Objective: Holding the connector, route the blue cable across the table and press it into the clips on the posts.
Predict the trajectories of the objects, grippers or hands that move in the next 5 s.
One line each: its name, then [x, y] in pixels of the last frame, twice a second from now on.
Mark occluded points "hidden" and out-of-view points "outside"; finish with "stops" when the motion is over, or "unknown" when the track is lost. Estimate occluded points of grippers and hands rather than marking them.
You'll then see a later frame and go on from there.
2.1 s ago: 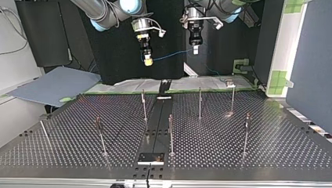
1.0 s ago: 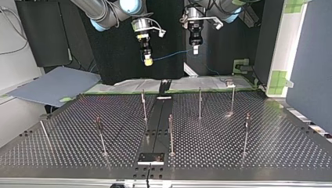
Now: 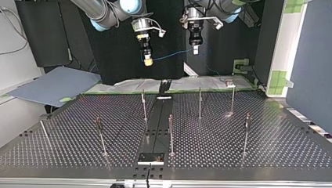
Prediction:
blue cable with connector: [190, 50] [190, 50] [190, 50] [190, 50] [190, 50] [190, 51] [191, 51] [191, 52] [193, 55] [199, 61] [204, 66]
robot's left gripper: [196, 53] [196, 53] [196, 53] [196, 53] [196, 53] [196, 53] [200, 53] [200, 52] [199, 58] [206, 63] [211, 71]
robot's right gripper: [149, 62] [149, 62] [149, 62] [149, 62] [149, 62] [150, 57] [147, 60] [147, 56] [153, 61] [161, 73] [166, 81]

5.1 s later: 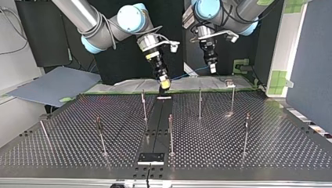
blue cable with connector: [205, 68] [213, 74] [218, 84] [224, 92] [230, 97] [237, 104] [241, 111] [242, 115] [243, 117] stops
robot's left gripper: [213, 72] [226, 77] [238, 88] [247, 98] [252, 103] [260, 112] [265, 117] [268, 126] [269, 131] [269, 136] [271, 135]
robot's right gripper: [167, 83] [173, 87] [181, 96] [185, 102] [191, 108] [197, 108] [197, 116] [195, 119] [193, 122] [187, 127] [189, 126]

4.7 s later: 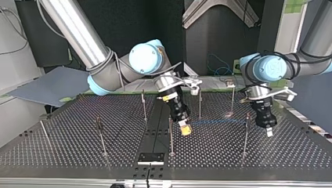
blue cable with connector: [244, 121] [244, 119] [244, 117] [243, 117] [243, 116] [244, 116] [244, 116] [247, 115] [249, 114] stops
robot's left gripper: [271, 136] [271, 131] [270, 119] [264, 110] [258, 104] [247, 103] [239, 112] [235, 120] [228, 126] [229, 126] [229, 123]
robot's right gripper: [187, 128] [190, 125] [191, 120] [190, 119] [189, 118] [187, 118] [186, 119] [184, 120] stops

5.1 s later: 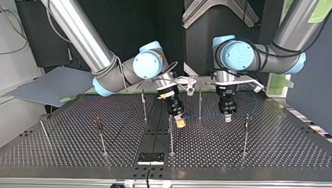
blue cable with connector: [252, 113] [248, 112] [246, 112] [243, 111] [241, 112] [240, 114] stops
robot's left gripper: [229, 122] [230, 114] [228, 104] [227, 97] [219, 92] [215, 90] [210, 90] [211, 98] [215, 106] [219, 110] [218, 105]
robot's right gripper: [182, 121] [181, 120] [184, 113] [182, 104] [179, 94] [175, 91] [173, 90] [171, 94] [166, 99] [163, 102] [163, 102]

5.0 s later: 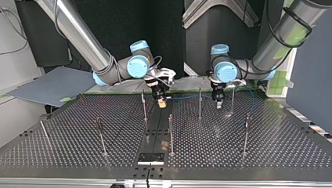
robot's left gripper: [218, 105] [218, 99] [216, 88] [211, 80] [201, 82] [192, 87] [189, 94] [186, 100] [185, 107] [185, 105] [185, 103]

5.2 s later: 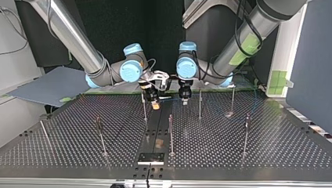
blue cable with connector: [236, 116] [236, 116] [235, 116] [235, 116] [233, 116] [229, 113] [227, 110] [224, 107] [221, 106] stops
robot's left gripper: [185, 103] [185, 102] [184, 102] [186, 99] [186, 102] [188, 107] [188, 116] [185, 117] [180, 119] [176, 121] [178, 122]
robot's right gripper: [157, 103] [157, 103] [157, 104] [155, 106] [151, 98] [146, 100] [135, 105] [136, 106] [133, 110] [132, 115] [133, 117]

